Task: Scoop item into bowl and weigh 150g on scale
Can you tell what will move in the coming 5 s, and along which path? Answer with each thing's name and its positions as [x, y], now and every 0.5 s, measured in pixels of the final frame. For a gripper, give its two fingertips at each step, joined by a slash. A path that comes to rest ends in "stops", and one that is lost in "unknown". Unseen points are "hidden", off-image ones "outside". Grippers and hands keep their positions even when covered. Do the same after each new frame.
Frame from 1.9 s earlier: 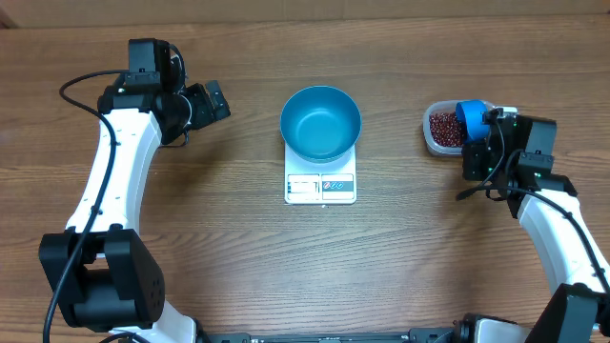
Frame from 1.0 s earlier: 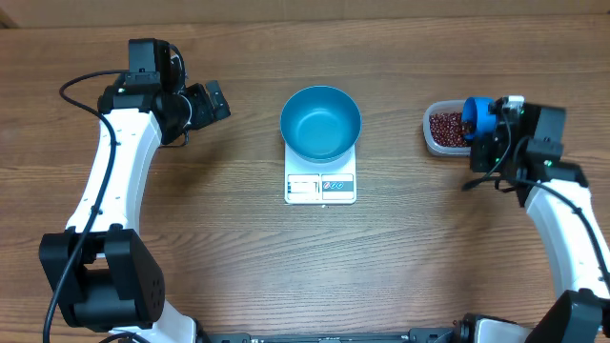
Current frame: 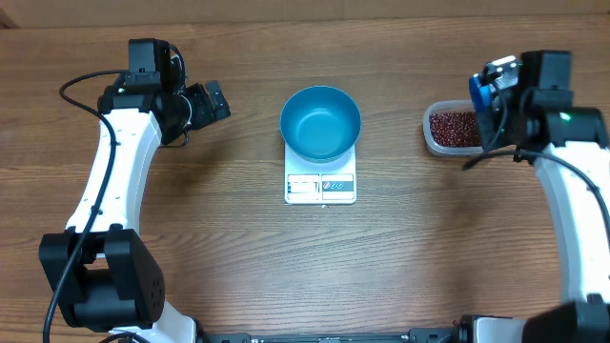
blue measuring scoop: [483, 98] [478, 104] [472, 110] [467, 116] [472, 116] [475, 119] [473, 119] [471, 118] [471, 118] [473, 117] [478, 109]
robot's right gripper: [493, 123]/[493, 123] [484, 136]/[484, 136] [477, 138]/[487, 132] [467, 136]/[495, 123] [463, 133]/[516, 128] [479, 137]/[497, 136] [475, 141]/[486, 139] [473, 142]/[480, 141] [475, 136]/[479, 135] [477, 133]/[478, 133] [481, 127]/[481, 127]

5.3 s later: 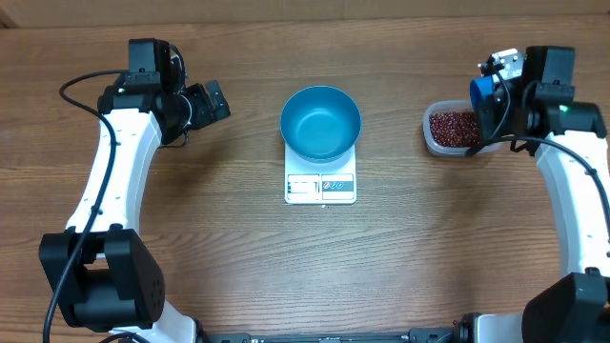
blue measuring scoop: [484, 97] [493, 96] [483, 111] [474, 126] hidden hidden hidden hidden hidden hidden hidden
robot's right gripper: [490, 111]/[490, 111] [500, 110]/[500, 110] [482, 122]/[482, 122] [473, 122]/[473, 122] [481, 116]/[481, 116] [475, 123]/[475, 123] [472, 127]/[472, 127] [468, 130]/[468, 130] [467, 130]/[467, 130] [466, 130]/[466, 130] [456, 139]/[456, 139]

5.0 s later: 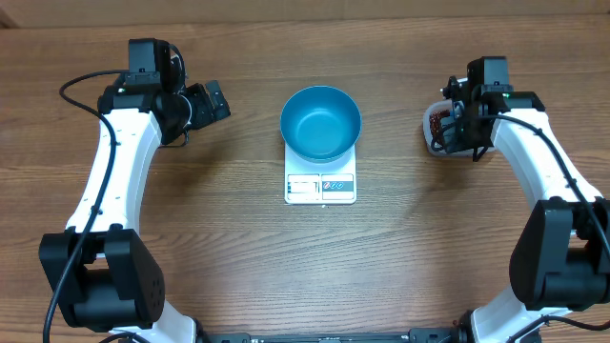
robot's left gripper: [187, 125]/[226, 106] [187, 125]/[226, 106] [187, 125]/[226, 106] [187, 124]/[226, 104] [192, 119]/[232, 103] [217, 115]/[248, 111] [226, 117]/[250, 115] [235, 119]/[262, 119] [243, 122]/[269, 122] [252, 125]/[278, 126] [257, 128]/[282, 130]
robot's right gripper: [456, 139]/[456, 139] [455, 138]/[455, 138] [452, 136]/[452, 136] [457, 132]/[457, 132] [451, 136]/[451, 136] [449, 138]/[449, 138] [452, 137]/[452, 137] [454, 138]/[454, 138] [460, 139]/[460, 139] [477, 137]/[477, 137] [476, 136]/[476, 136]

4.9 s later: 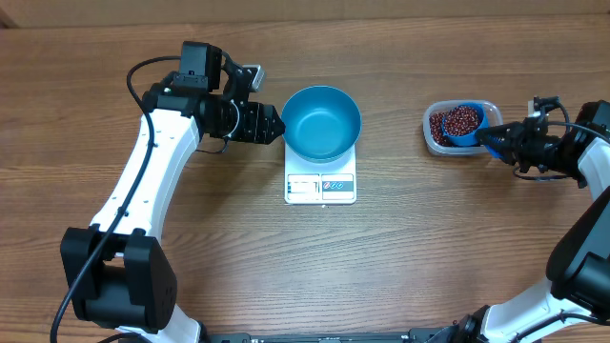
blue measuring scoop: [470, 129] [479, 127] [485, 117] [488, 107] [489, 103] [489, 103] [488, 105] [487, 106] stops
robot's left gripper: [256, 127]/[282, 129] [264, 131]/[286, 133] [276, 136]/[284, 137] [282, 138]/[289, 139] [287, 139]/[287, 139] [322, 172]/[322, 172] [323, 168]/[324, 169] [324, 181]/[324, 181] stops
robot's right gripper: [476, 136]/[476, 136] [488, 136]/[488, 136] [493, 130]/[493, 130] [497, 121]/[497, 121] [498, 119]/[498, 119] [498, 120]/[498, 120] [497, 120]/[497, 120] stops

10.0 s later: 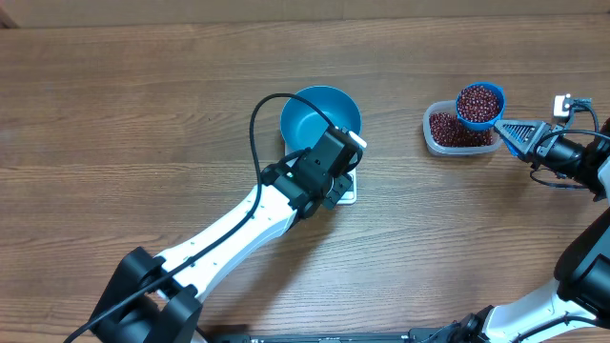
robot's left gripper: [327, 170]/[328, 170] [319, 181]/[319, 182] [321, 187]/[321, 188] [327, 184]/[327, 184] [327, 184]/[327, 184] [325, 183]/[325, 183] [326, 183]/[326, 183] [328, 181]/[328, 181] [327, 175]/[327, 175] [311, 188]/[311, 188] [308, 187]/[308, 187]

